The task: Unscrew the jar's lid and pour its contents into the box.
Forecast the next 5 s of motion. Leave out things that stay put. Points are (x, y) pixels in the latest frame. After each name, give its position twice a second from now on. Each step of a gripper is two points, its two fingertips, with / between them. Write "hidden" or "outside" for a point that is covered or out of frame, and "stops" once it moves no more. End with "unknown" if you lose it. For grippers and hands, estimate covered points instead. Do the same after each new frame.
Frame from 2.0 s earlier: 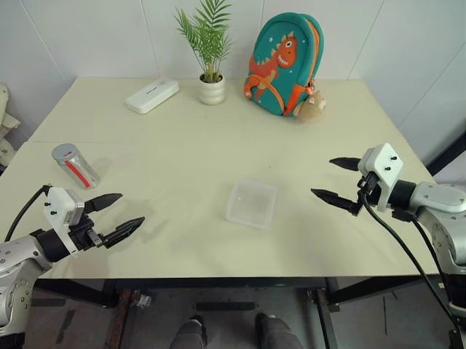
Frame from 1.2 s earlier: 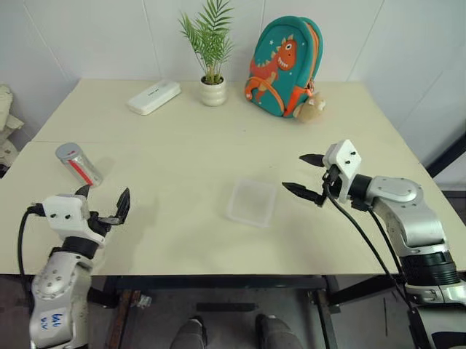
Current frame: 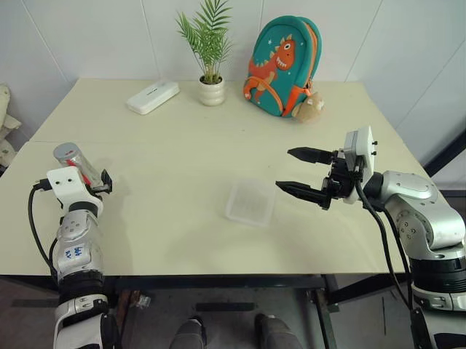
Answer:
silver jar with red stripe: (78, 167) (77, 165) (76, 166) (76, 166) (76, 166) (84, 163) (124, 161) (187, 166) (208, 169) (229, 172) (230, 174)
gray lid with red arrow: (66, 152) (66, 150) (64, 151) (64, 151) (64, 151) (75, 148) (116, 144) (182, 145) (205, 149) (227, 153) (230, 156)
left gripper: (67, 169)/(104, 169) (61, 162)/(98, 160) (55, 161)/(92, 159) (50, 163)/(86, 160) (55, 158)/(89, 157) (69, 156)/(94, 157) (115, 153)/(134, 159) (189, 156)/(197, 169) (210, 160)/(216, 175) (230, 164)/(234, 181) (232, 165)/(236, 182)
right gripper: (287, 151)/(275, 182) (288, 152)/(277, 182) (290, 152)/(278, 182) (292, 151)/(278, 182) (293, 151)/(279, 181) (295, 150)/(280, 180) (285, 139)/(268, 171) (265, 124)/(243, 157) (249, 128)/(224, 158) (234, 133)/(205, 159) (227, 140)/(206, 157)

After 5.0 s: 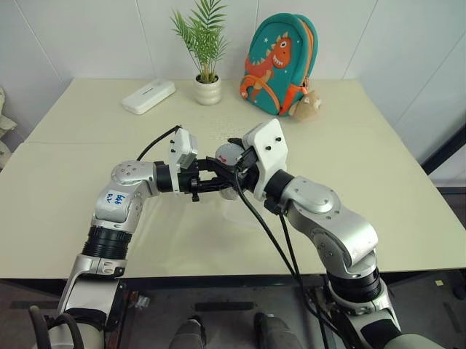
silver jar with red stripe: (230, 174) (231, 177) (231, 179) (228, 180) (226, 178) (225, 181) (216, 179) (215, 179) (217, 180) (221, 181) (221, 181)
gray lid with red arrow: (230, 156) (233, 159) (232, 161) (229, 161) (226, 160) (224, 164) (216, 161) (214, 161) (216, 161) (221, 161) (220, 161)
left gripper: (232, 165)/(236, 182) (233, 168)/(236, 186) (234, 168)/(237, 188) (231, 169)/(234, 188) (229, 168)/(232, 187) (228, 171)/(231, 190) (221, 168)/(224, 187) (219, 168)/(223, 187) (221, 169)/(225, 188) (226, 170)/(229, 189) (225, 170)/(228, 189)
right gripper: (227, 140)/(206, 157) (228, 144)/(209, 162) (221, 146)/(210, 170) (217, 144)/(202, 180) (202, 133)/(189, 178) (210, 135)/(193, 171) (213, 135)/(198, 171) (217, 130)/(201, 166) (218, 121)/(199, 156) (207, 134)/(187, 167) (215, 135)/(197, 170)

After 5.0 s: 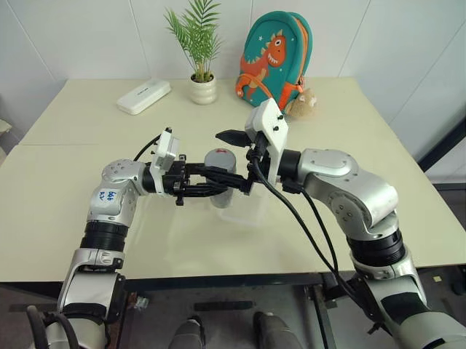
right gripper: (215, 135)/(197, 170) (233, 142)/(216, 175) (251, 138)/(232, 170) (251, 133)/(232, 166) (223, 135)/(204, 168) (216, 135)/(195, 167) (218, 138)/(198, 170) (221, 139)/(203, 173) (218, 144)/(204, 172) (216, 146)/(205, 170) (217, 142)/(206, 167)

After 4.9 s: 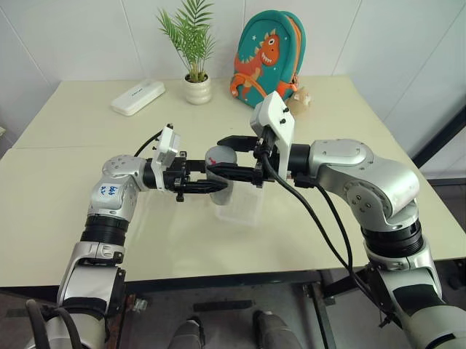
silver jar with red stripe: (221, 178) (221, 174) (222, 172) (223, 172) (224, 172) (224, 173) (221, 194) (220, 161) (214, 142) (208, 123) (217, 128)
gray lid with red arrow: (221, 158) (221, 153) (221, 150) (222, 150) (224, 151) (224, 151) (249, 94) (281, 126) (301, 168) (320, 211) (321, 212)
left gripper: (225, 167)/(229, 185) (226, 164)/(229, 182) (226, 161)/(230, 179) (227, 161)/(230, 179) (229, 161)/(232, 180) (228, 164)/(230, 183) (225, 184)/(226, 200) (223, 152)/(227, 169) (214, 133)/(222, 149) (206, 114)/(216, 130) (218, 116)/(226, 137)
right gripper: (217, 142)/(206, 167) (216, 138)/(207, 164) (216, 134)/(207, 160) (216, 133)/(208, 160) (218, 135)/(211, 162) (218, 135)/(212, 162) (245, 72)/(232, 109) (281, 108)/(264, 134) (300, 149)/(281, 170) (319, 190)/(299, 205) (321, 189)/(300, 210)

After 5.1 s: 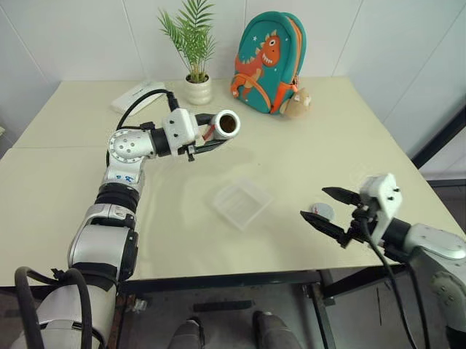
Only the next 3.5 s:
silver jar with red stripe: (219, 129) (237, 143) (256, 156) (264, 145) (235, 121) (204, 149) (202, 161) (198, 161)
gray lid with red arrow: (321, 212) (324, 214) (328, 216) (331, 216) (327, 214) stops
left gripper: (221, 117)/(228, 139) (243, 136)/(247, 150) (261, 159)/(266, 159) (267, 150)/(272, 149) (234, 121)/(243, 113) (197, 141)/(213, 149) (194, 149)/(216, 163) (186, 153)/(207, 168)
right gripper: (322, 189)/(300, 212) (326, 189)/(305, 215) (331, 187)/(309, 214) (325, 182)/(304, 209) (323, 181)/(302, 209) (309, 178)/(296, 212) (307, 177)/(294, 209) (306, 174)/(293, 206)

